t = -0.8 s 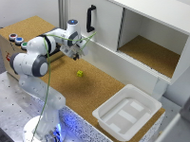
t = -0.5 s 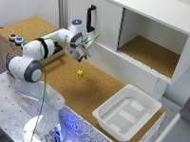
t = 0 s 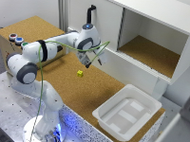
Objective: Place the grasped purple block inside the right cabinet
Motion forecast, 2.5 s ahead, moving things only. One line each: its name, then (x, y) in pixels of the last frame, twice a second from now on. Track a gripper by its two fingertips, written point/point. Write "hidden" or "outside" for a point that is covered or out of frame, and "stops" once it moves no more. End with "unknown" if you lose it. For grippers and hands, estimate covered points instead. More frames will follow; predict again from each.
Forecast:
gripper: (101, 60)/(99, 57) (118, 59)/(116, 57) (130, 52)/(126, 50) (135, 51)/(132, 49) (140, 53)/(133, 49) (139, 55)/(132, 49)

